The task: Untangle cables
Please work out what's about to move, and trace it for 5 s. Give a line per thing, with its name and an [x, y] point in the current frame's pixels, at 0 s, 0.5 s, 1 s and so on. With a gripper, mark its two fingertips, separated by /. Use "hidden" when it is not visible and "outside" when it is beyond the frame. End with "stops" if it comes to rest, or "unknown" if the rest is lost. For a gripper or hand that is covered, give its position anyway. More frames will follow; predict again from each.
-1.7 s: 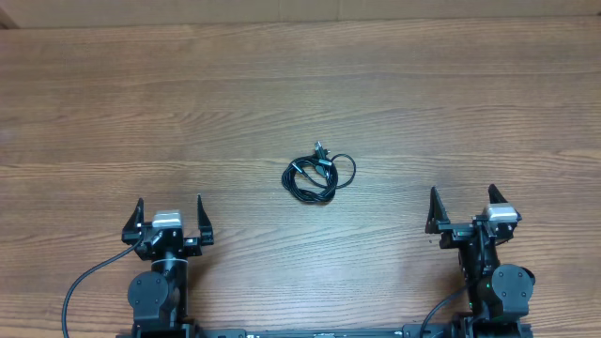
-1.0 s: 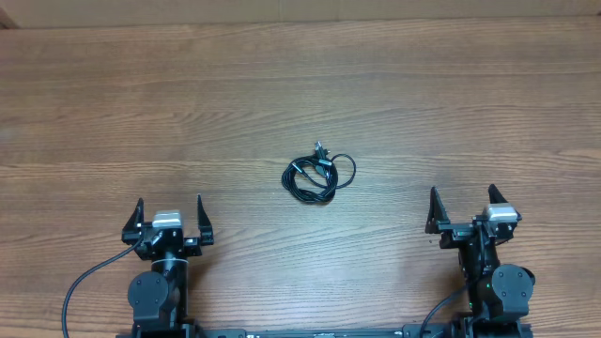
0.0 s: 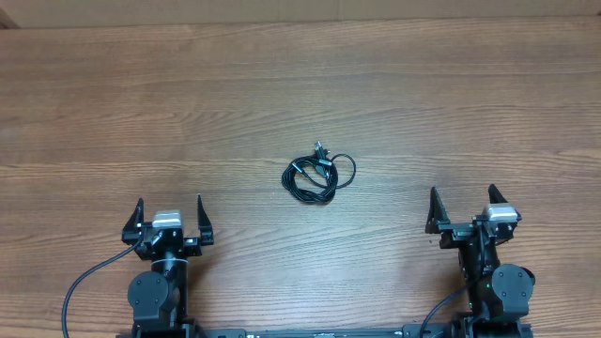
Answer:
robot's left gripper: [144, 200]/[197, 197] [144, 200]/[197, 197] [144, 200]/[197, 197] [144, 200]/[197, 197] [144, 200]/[197, 197] [146, 189]/[202, 190] [137, 188]/[202, 199] [192, 156]/[234, 185] [204, 165]/[242, 189] [215, 164]/[249, 166] [225, 163]/[260, 169]
robot's right gripper: [436, 189]/[488, 187] [436, 189]/[488, 187] [436, 189]/[488, 187] [436, 189]/[488, 186] [446, 181]/[504, 174] [456, 166]/[523, 151] [418, 178]/[466, 145] [400, 220]/[428, 167] [402, 209]/[434, 157] [385, 129]/[416, 132] [335, 161]/[369, 162]

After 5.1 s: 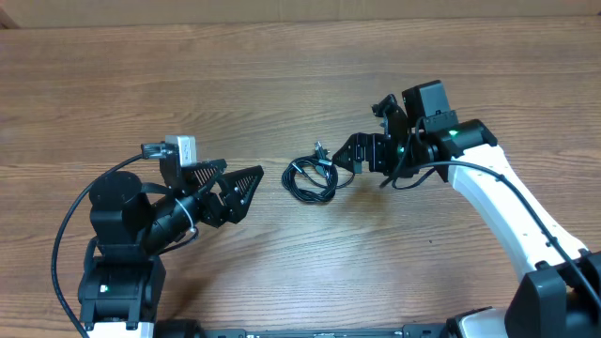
black tangled cable bundle: [316, 177] [316, 177] [316, 177] [316, 177] [314, 176] [309, 171] [310, 150] [308, 140] [295, 148] [281, 163] [279, 165]
robot's left gripper: [226, 163]/[260, 170] [233, 163]/[265, 173] [240, 166]/[269, 177] [241, 165]/[270, 178] [242, 166]/[270, 178] [242, 166]/[270, 179] [240, 164]/[269, 177] [224, 176]/[259, 179] [230, 182]/[258, 185] [243, 177]/[262, 184] [251, 180]/[252, 180]
robot's right gripper: [337, 161]/[372, 166] [336, 168]/[372, 188] [326, 177]/[353, 202] [314, 189]/[336, 210] [317, 181]/[337, 200] [324, 190]/[325, 190] [336, 159]/[336, 160] [340, 149]/[341, 149] [316, 166]/[316, 166] [306, 175]/[307, 175] [298, 180]/[298, 180]

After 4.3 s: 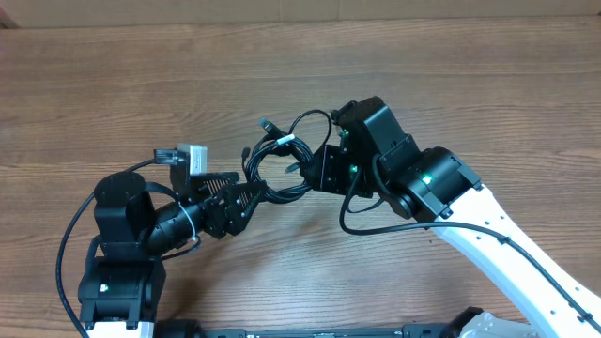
robot's left gripper: [239, 176]/[264, 185] [247, 179]/[257, 182] [251, 180]/[252, 180] [255, 181]/[255, 181] [258, 181]/[258, 181] [258, 179]/[258, 179] [257, 179]/[258, 179] [255, 179]/[255, 179] [256, 184]/[256, 184] [264, 177]/[264, 177] [267, 178]/[267, 178]
robot's right gripper: [308, 173]/[309, 173] [300, 181]/[300, 182] [301, 177]/[301, 177] [309, 174]/[310, 174] [311, 169]/[333, 174] [310, 158]/[341, 164] [305, 153]/[321, 155] [302, 152]/[318, 153] [302, 155]/[326, 145] [307, 173]/[329, 160] [303, 171]/[316, 162]

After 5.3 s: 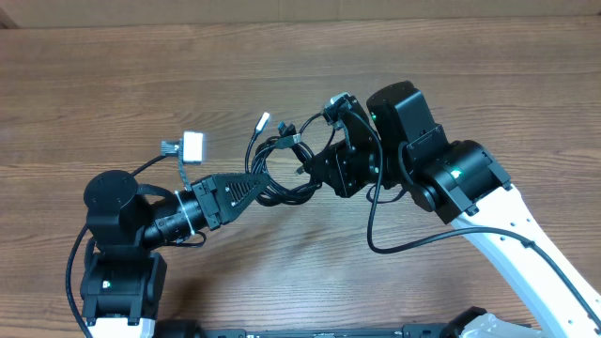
black tangled cable bundle: [285, 166] [288, 171] [292, 176] [295, 178] [297, 180] [343, 172] [417, 167] [438, 191] [439, 196] [439, 196] [434, 191]
robot's left gripper: [267, 178]/[267, 178] [268, 180]/[268, 180] [268, 179]/[268, 179] [270, 179]/[270, 179] [267, 177]/[267, 177] [247, 171]/[247, 171] [221, 163]/[221, 163] [223, 166]/[225, 171] [230, 182]/[235, 183] [250, 186]/[257, 187] [251, 186]/[258, 187]
robot's right gripper: [309, 168]/[313, 166] [311, 180]/[332, 170] [322, 189]/[339, 183] [339, 191]/[359, 185] [347, 182]/[379, 173] [358, 167]/[392, 163] [437, 149]/[474, 157] [427, 146]/[474, 160] [423, 149]/[468, 171] [420, 150]/[466, 172] [425, 158]/[448, 172]

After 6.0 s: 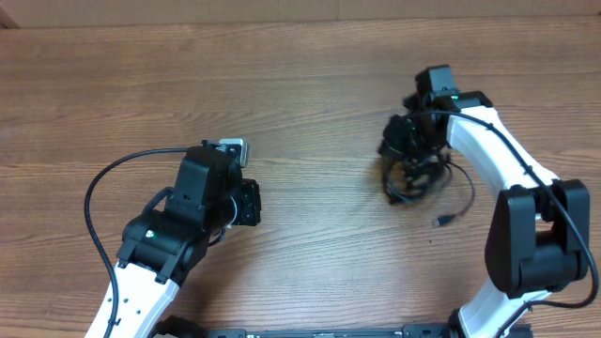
black tangled cable bundle: [419, 178] [302, 157] [307, 198] [329, 205] [329, 205] [329, 204] [329, 204] [327, 204] [321, 204] [314, 205] [311, 205]
robot's left gripper: [252, 189]/[256, 189] [251, 191]/[255, 192] [237, 190]/[270, 190] [237, 191]/[274, 192] [238, 192]/[276, 193] [238, 191]/[277, 192] [238, 191]/[277, 192] [238, 189]/[278, 190] stops
robot's right gripper: [380, 152]/[380, 152] [294, 102]/[294, 102] [296, 125]/[296, 125] [332, 150]/[357, 150] [342, 181]/[362, 187] [334, 200]/[354, 209] [329, 196]/[348, 208] [324, 198]/[324, 198] [325, 210]/[325, 210] [333, 201]/[333, 201] [331, 187]/[355, 192]

